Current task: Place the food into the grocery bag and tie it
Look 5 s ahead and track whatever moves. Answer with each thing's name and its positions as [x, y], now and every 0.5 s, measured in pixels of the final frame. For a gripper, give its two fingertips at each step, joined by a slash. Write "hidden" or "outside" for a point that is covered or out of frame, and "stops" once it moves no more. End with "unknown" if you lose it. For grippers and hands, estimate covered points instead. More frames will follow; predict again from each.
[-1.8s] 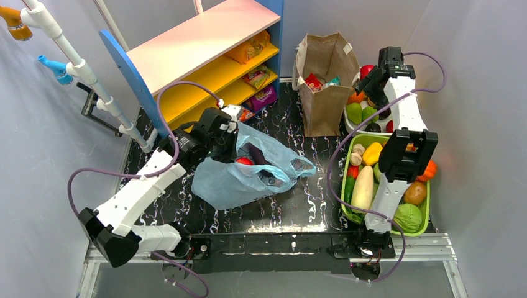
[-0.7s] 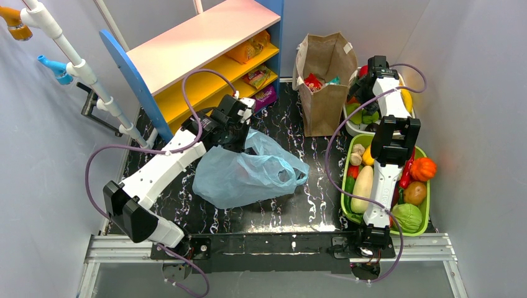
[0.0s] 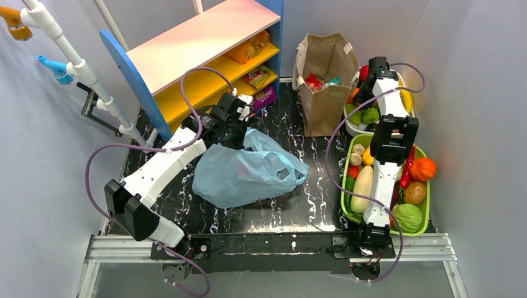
green pear: [353, 114] [356, 109] [357, 103] [355, 104] [328, 115] [298, 127] [272, 143] [256, 152] hidden hidden hidden
robot's left gripper: [240, 145]/[241, 145] [240, 145]/[241, 145] [240, 147]/[241, 147] [243, 148]/[244, 148] [245, 148]/[246, 148] [248, 152]/[248, 152] [247, 152]/[248, 152] [248, 152]/[249, 152] [248, 156]/[249, 156] stops
robot's right gripper: [356, 106]/[360, 109] [358, 102]/[363, 106] [361, 94]/[367, 98] [360, 97]/[365, 101] [341, 109]/[346, 113] [300, 118]/[306, 120] [274, 137]/[280, 138] [255, 146]/[261, 147] [250, 148]/[261, 148] [271, 144]/[287, 141] [303, 154]/[322, 148]

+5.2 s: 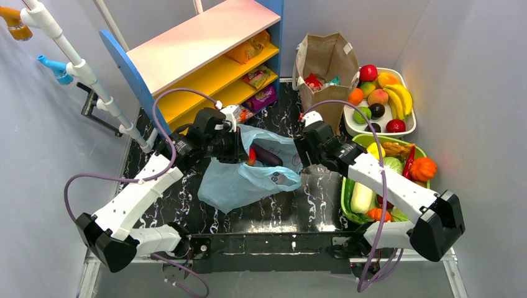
light blue plastic bag: [248, 169] [257, 166] [267, 163] [272, 162] [268, 167] [268, 164] [272, 166] [273, 170] [273, 170] [273, 168] [281, 181]
green pear: hidden hidden hidden hidden [270, 152] [271, 152] [273, 153] [274, 154] [275, 155] [277, 156] [285, 189]
red tomato: [248, 156] [261, 159] [275, 161] [281, 164] [267, 169] [263, 166] [264, 165] [264, 167] [265, 166] hidden [278, 202]
purple eggplant: [267, 156] [277, 160] [288, 163] [293, 168] [282, 174] [279, 172] [279, 172] [280, 173] [281, 173] [284, 175] [297, 198]
robot's left gripper: [248, 158]/[248, 158] [247, 159]/[248, 159] [256, 147]/[257, 147] [272, 126]/[273, 126] [253, 117]/[278, 119] [220, 148]/[243, 159] [247, 192]/[263, 210] [255, 193]/[272, 204] [261, 208]/[281, 221] [262, 216]/[263, 217] [266, 169]/[267, 169]
robot's right gripper: [306, 156]/[326, 148] [304, 148]/[315, 142] [310, 149]/[310, 149] [311, 162]/[311, 162] [304, 152]/[304, 152] [295, 146]/[295, 146] [303, 150]/[303, 150] [318, 155]/[318, 155] [316, 156]/[316, 156] [315, 156]/[315, 156] [320, 142]/[320, 142]

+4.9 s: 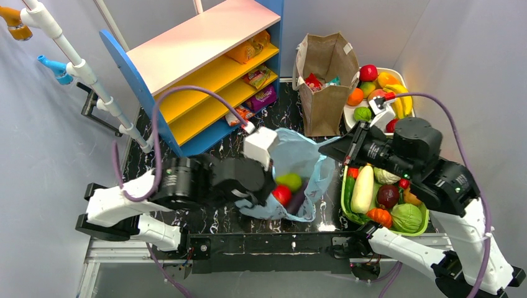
light blue plastic bag: [285, 175] [270, 197] [267, 203] stops
green pear: [289, 182] [273, 210] [271, 213] hidden hidden hidden hidden hidden hidden [275, 210] [276, 210]
red tomato: [281, 195] [270, 223] hidden hidden hidden hidden hidden hidden hidden hidden hidden
purple eggplant: [297, 198] hidden hidden hidden hidden hidden hidden hidden hidden [275, 227] [276, 226]
robot's left gripper: [275, 183]/[276, 183] [250, 165]/[251, 166] [263, 167]/[266, 170] [251, 173]/[266, 192] [223, 185]/[232, 203] [244, 182]/[246, 193] [252, 175]/[254, 192] [248, 162]/[251, 181] [258, 159]/[262, 177] [258, 155]/[264, 174] [260, 156]/[268, 176]
robot's right gripper: [319, 147]/[319, 147] [282, 150]/[282, 150] [259, 159]/[259, 159] [256, 172]/[256, 172] [254, 173]/[254, 173] [253, 172]/[253, 172] [252, 171]/[252, 171] [252, 172]/[252, 172] [250, 172]/[251, 173] [248, 173]/[251, 176] [250, 174]/[253, 177]

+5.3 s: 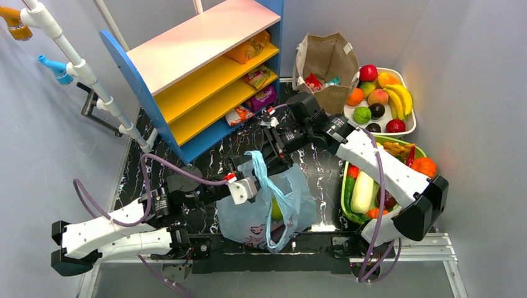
green pear: [277, 209] [280, 204] [284, 200] [285, 200] [285, 200] [285, 199] [285, 199] [285, 199] hidden hidden hidden
robot's left gripper: [262, 156]/[270, 176] [265, 153]/[273, 173] [271, 156]/[278, 176] [272, 158]/[278, 178] [274, 158]/[280, 176] [271, 159]/[276, 174] [277, 164]/[280, 175] [278, 170]/[278, 171] [277, 169]/[278, 170] [275, 168]/[276, 169] [273, 164]/[274, 165]
robot's right gripper: [251, 173]/[255, 177] [252, 160]/[267, 168] [273, 172]/[280, 174] [273, 173]/[277, 174] [265, 177]/[266, 178] [267, 180]/[267, 180] [266, 181]/[266, 181] [270, 182]/[272, 183] [277, 180]/[278, 181] [266, 185]/[266, 185] [265, 195]/[265, 194]

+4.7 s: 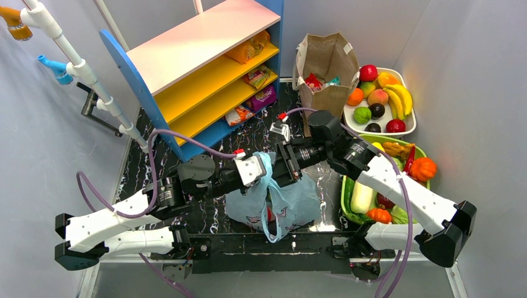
light blue plastic bag: [273, 199] [270, 200] [266, 200] [263, 199] [262, 200] [257, 189] [250, 184] [259, 181] [265, 180] [269, 179] [269, 180]
robot's left gripper: [274, 166]/[274, 168] [273, 162]/[274, 164] [270, 159]/[271, 160] [264, 155]/[265, 156] [262, 149]/[263, 149] [258, 143]/[259, 144] [250, 136]/[251, 137] [256, 147]/[257, 147] [256, 158]/[257, 159] [255, 165]/[255, 166] [241, 176]/[242, 177]
robot's right gripper: [262, 189]/[263, 189] [265, 194]/[264, 191] [254, 183]/[255, 176] [248, 183]/[249, 173] [246, 177]/[249, 162] [240, 167]/[245, 153] [238, 154]/[238, 154] [255, 145]/[255, 145] [272, 144]/[272, 144] [291, 136]/[291, 136] [292, 139]/[292, 139]

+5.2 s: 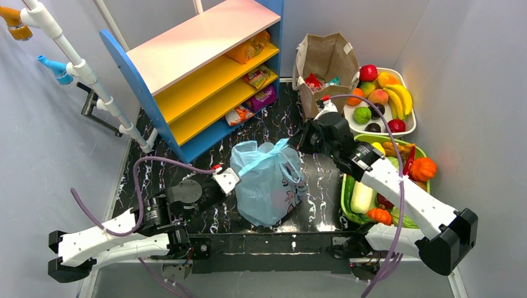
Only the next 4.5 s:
robot's left gripper: [238, 176]/[240, 178] [238, 156]/[250, 181] [252, 163]/[260, 173] [264, 164]/[273, 174] [267, 165]/[275, 175] [263, 164]/[264, 165] [243, 178]/[244, 179] [221, 190]/[222, 191] [223, 171]/[238, 187] [255, 161]/[266, 180]
robot's right gripper: [290, 139]/[290, 139] [289, 137]/[289, 137] [288, 131]/[288, 131] [290, 134]/[290, 134] [292, 136]/[292, 136] [294, 135]/[294, 135] [293, 136]/[293, 136] [303, 138]/[303, 138] [305, 148]/[305, 148] [302, 149]/[302, 149]

